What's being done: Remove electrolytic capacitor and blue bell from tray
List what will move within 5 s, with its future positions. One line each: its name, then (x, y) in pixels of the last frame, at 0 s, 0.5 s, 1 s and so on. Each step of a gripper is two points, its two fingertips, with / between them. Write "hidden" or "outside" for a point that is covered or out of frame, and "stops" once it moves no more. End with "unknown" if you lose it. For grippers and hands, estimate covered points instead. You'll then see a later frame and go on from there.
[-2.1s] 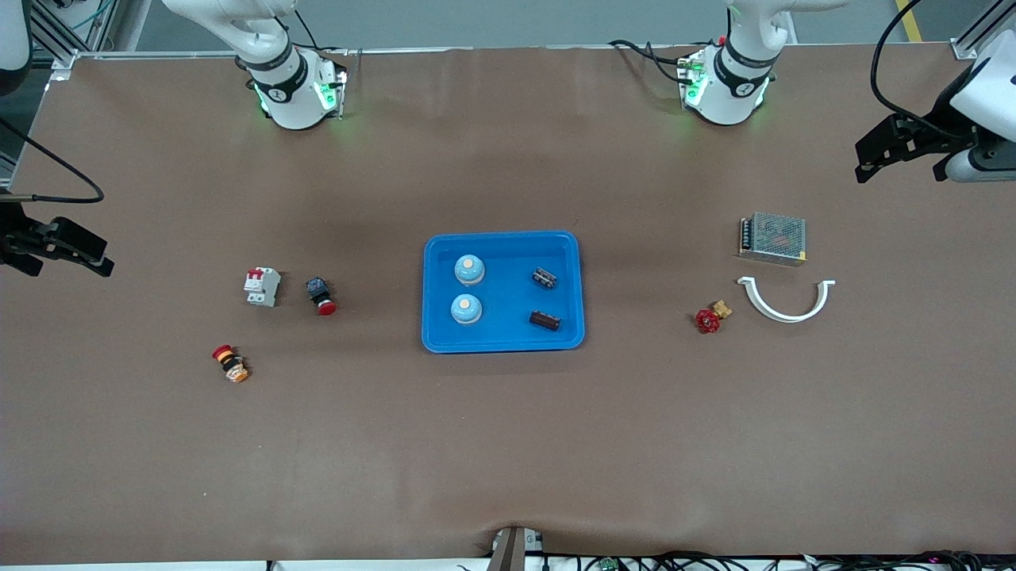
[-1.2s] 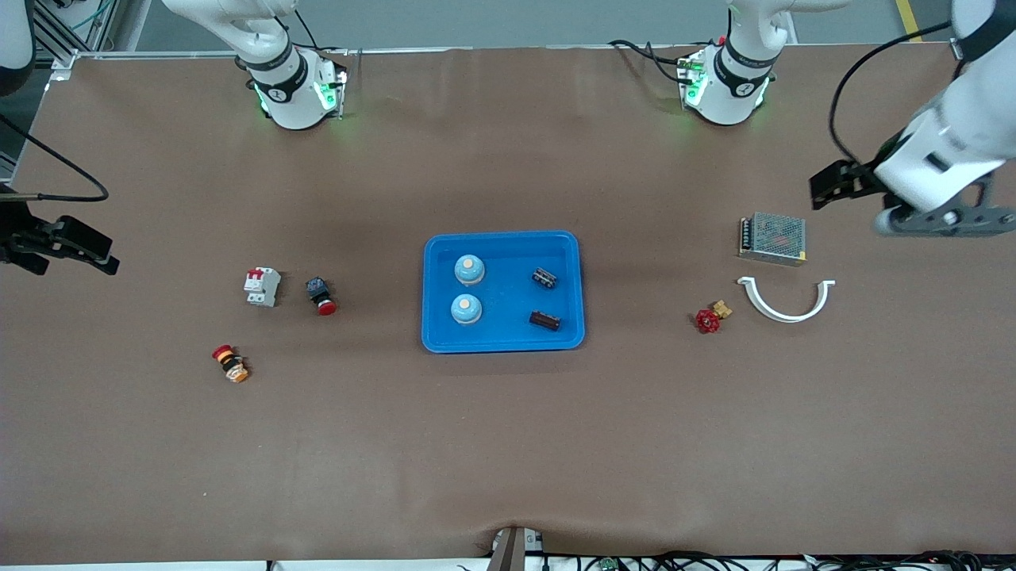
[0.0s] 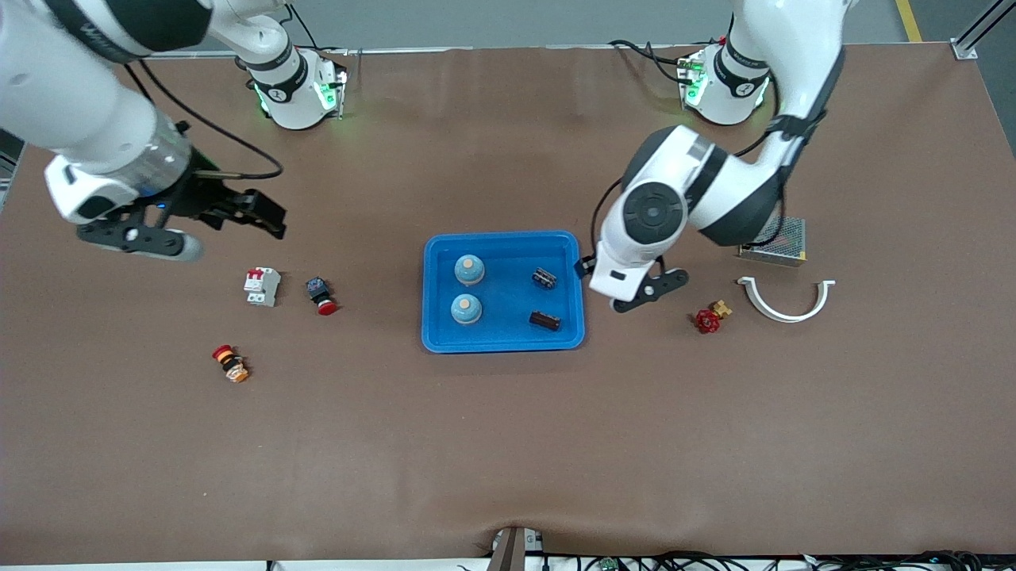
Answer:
robot's left gripper: (593, 268)/(636, 249) (546, 283)/(573, 259) (532, 285)/(550, 266) (537, 284)/(546, 273) (555, 294)/(564, 282) (625, 284)/(638, 274) (708, 283)/(724, 276) (767, 280)/(784, 277) (787, 283)/(803, 281) (776, 287)/(791, 287) (774, 287)/(789, 287)
robot's right gripper: (222, 224)/(278, 233) (289, 220)/(344, 229) (343, 249)/(395, 256) (369, 274)/(418, 281) (398, 282)/(445, 287) (421, 296)/(466, 300) (429, 300)/(472, 302) (436, 302)/(479, 303) (444, 302)/(486, 302) stops

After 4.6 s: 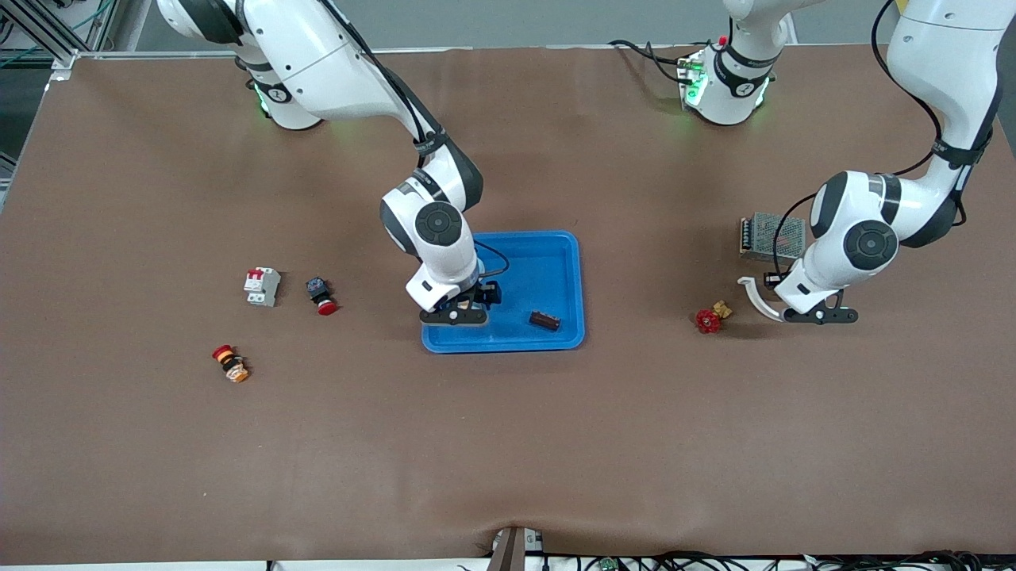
robot's left gripper: (777, 288)/(792, 288) (773, 287)/(788, 287) (767, 290)/(808, 289) (769, 291)/(816, 289) (718, 299)/(762, 288) (637, 309)/(675, 288) (570, 316)/(598, 289) (544, 322)/(560, 298) (541, 328)/(552, 307) (544, 326)/(550, 314) (557, 329)/(564, 318)
robot's right gripper: (446, 306)/(487, 306) (447, 307)/(487, 307) (448, 307)/(486, 308) (454, 309)/(481, 309) (448, 313)/(476, 313) (387, 333)/(419, 325) (294, 350)/(326, 335) (208, 346)/(237, 326) (144, 320)/(170, 299) (146, 306)/(169, 286) (149, 304)/(171, 284)

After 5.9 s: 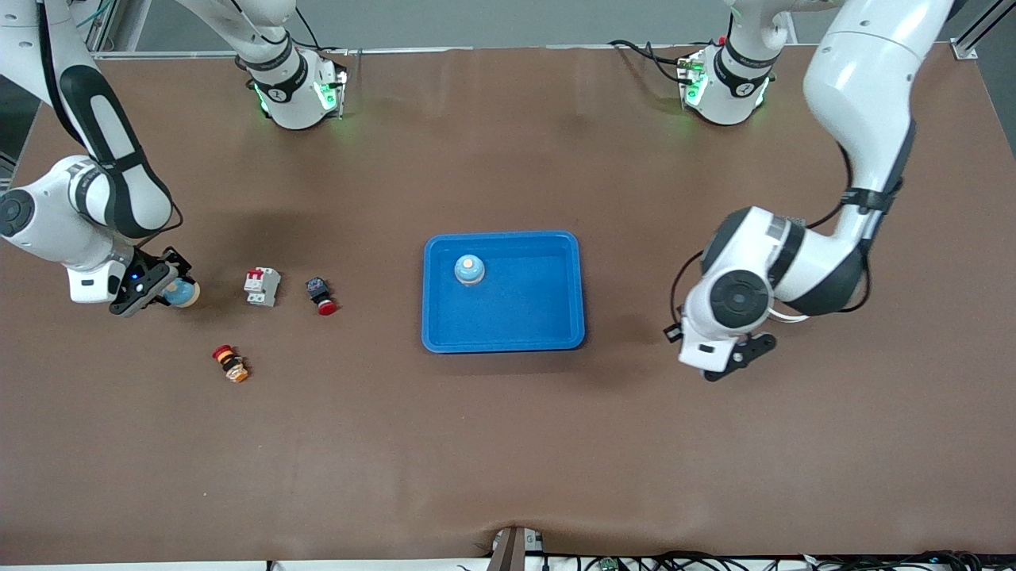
robot's left gripper: (688, 325)/(701, 318) (741, 326)/(755, 320) (765, 338)/(777, 331) (767, 345)/(778, 337) (777, 347)/(788, 339) (770, 358)/(802, 333) (777, 372)/(811, 345) (816, 382)/(860, 359) (817, 377)/(868, 357) (821, 356)/(879, 344) (851, 269)/(914, 259)
robot's right gripper: (167, 301)/(189, 281) (173, 302)/(195, 282) (178, 303)/(200, 283) (186, 305)/(207, 286) (185, 307)/(211, 284) (181, 309)/(212, 281) (159, 309)/(196, 282) (179, 291)/(224, 269) (257, 252)/(308, 243) (349, 227)/(400, 228) (397, 230)/(445, 234)

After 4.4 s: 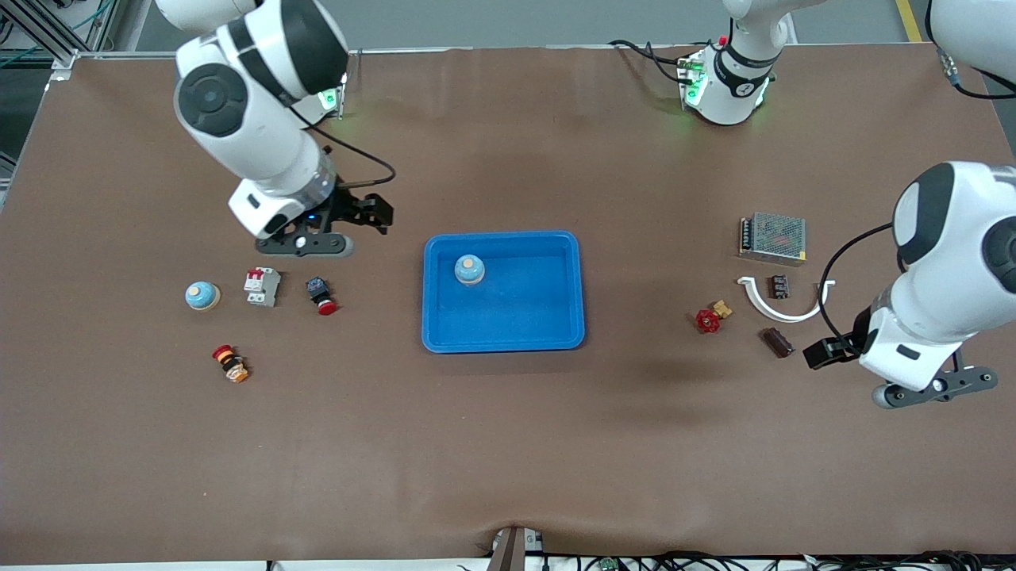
blue bell: (468, 270) (468, 270) (468, 270) (468, 270) (468, 270) (468, 270) (468, 270) (468, 270) (473, 274) (429, 286) (345, 306)
robot's left gripper: (816, 363)/(872, 350) (846, 296)/(907, 283) (858, 223)/(925, 217) (848, 192)/(915, 190) (841, 183)/(907, 181) (844, 184)/(911, 183) stops
robot's right gripper: (331, 230)/(383, 229) (384, 229)/(433, 233) (419, 239)/(465, 243) (444, 246)/(487, 250) (449, 253)/(490, 255) (451, 261)/(490, 263) (449, 271)/(487, 272) (457, 274)/(485, 275) (457, 277)/(486, 278) (405, 292)/(436, 288) (326, 323)/(358, 312)

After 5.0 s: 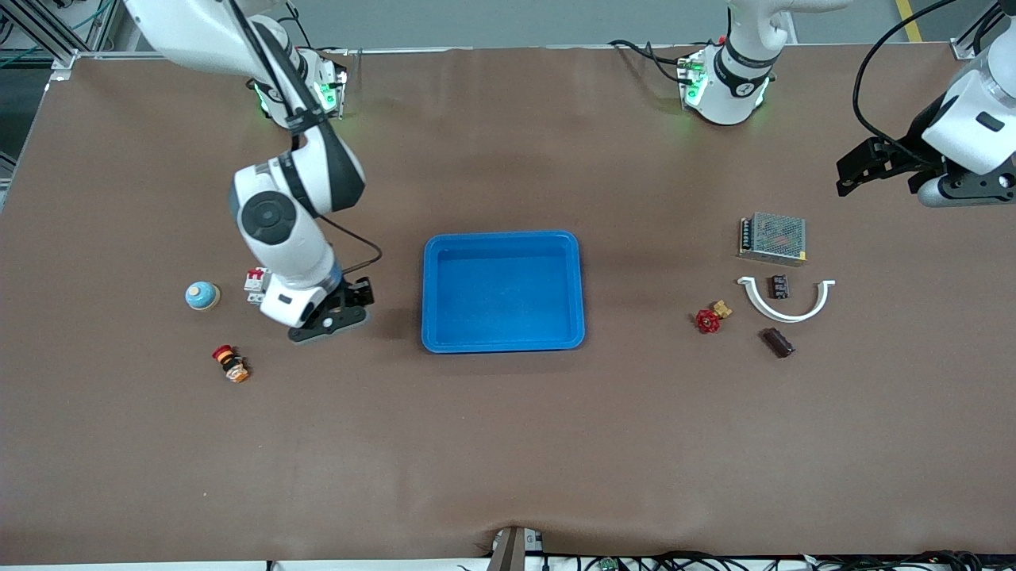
blue bell: (345, 306) hidden (286, 337) (289, 341) stops
robot's right gripper: (328, 322)/(360, 312) (271, 339)/(302, 323) (270, 349)/(299, 332) (268, 355)/(295, 337) (279, 360)/(305, 342) (275, 363)/(308, 341) (277, 353)/(314, 330) (285, 323)/(328, 307) (246, 269)/(298, 258) (176, 231)/(235, 224) (90, 215)/(154, 214)

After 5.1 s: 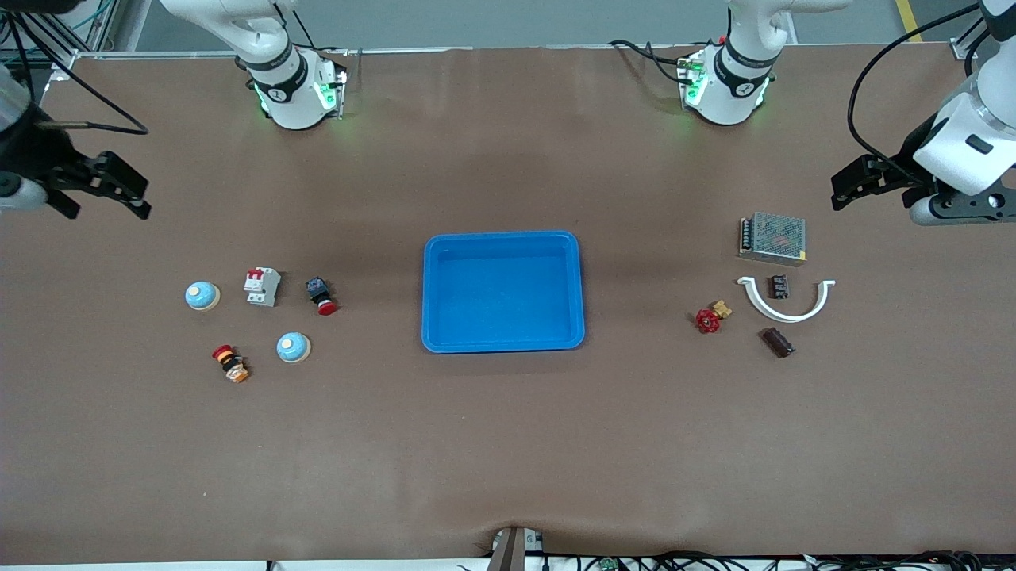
robot's right gripper: (81, 214)/(147, 214) (4, 206)/(77, 210) outside/(74, 210) (36, 212)/(110, 212) (31, 212)/(104, 213) (20, 213)/(93, 215) (22, 215)/(95, 217) (40, 219)/(111, 221) (13, 220)/(83, 225) (12, 234)/(84, 236) (15, 234)/(85, 237)

